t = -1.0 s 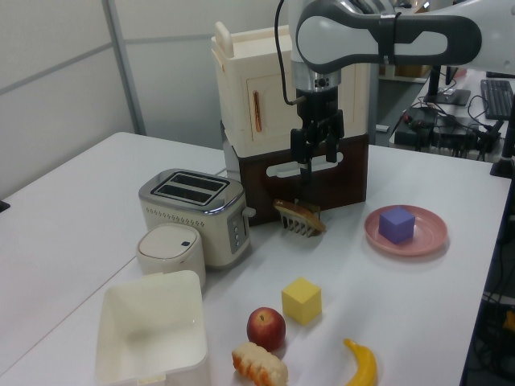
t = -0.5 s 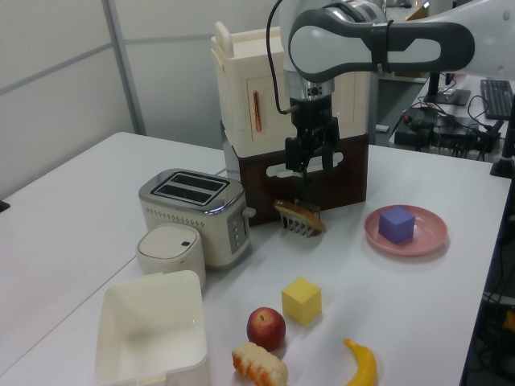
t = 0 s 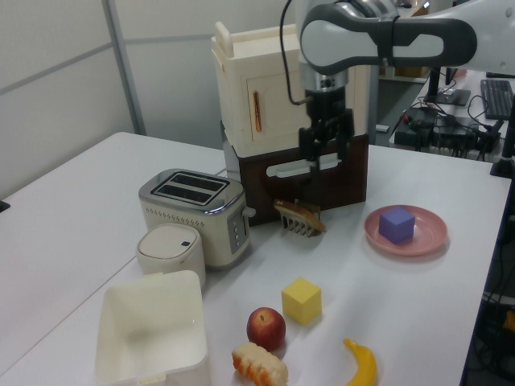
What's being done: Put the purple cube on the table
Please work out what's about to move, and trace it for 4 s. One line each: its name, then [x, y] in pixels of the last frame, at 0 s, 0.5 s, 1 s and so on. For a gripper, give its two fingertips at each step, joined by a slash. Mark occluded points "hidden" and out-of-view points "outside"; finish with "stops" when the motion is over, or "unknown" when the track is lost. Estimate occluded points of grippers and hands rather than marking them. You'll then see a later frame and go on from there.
purple cube: [397, 225] [397, 225] [397, 225] [397, 225] [395, 217] [376, 218] [349, 244] [347, 252] [346, 256]
gripper: [342, 160]/[317, 176] [388, 175]/[361, 191] [403, 198]/[376, 213] [410, 206]/[384, 223] [402, 217]/[386, 228] [382, 202]/[366, 214] [348, 240]/[329, 257] [330, 224]/[305, 246] [321, 182]/[294, 202]

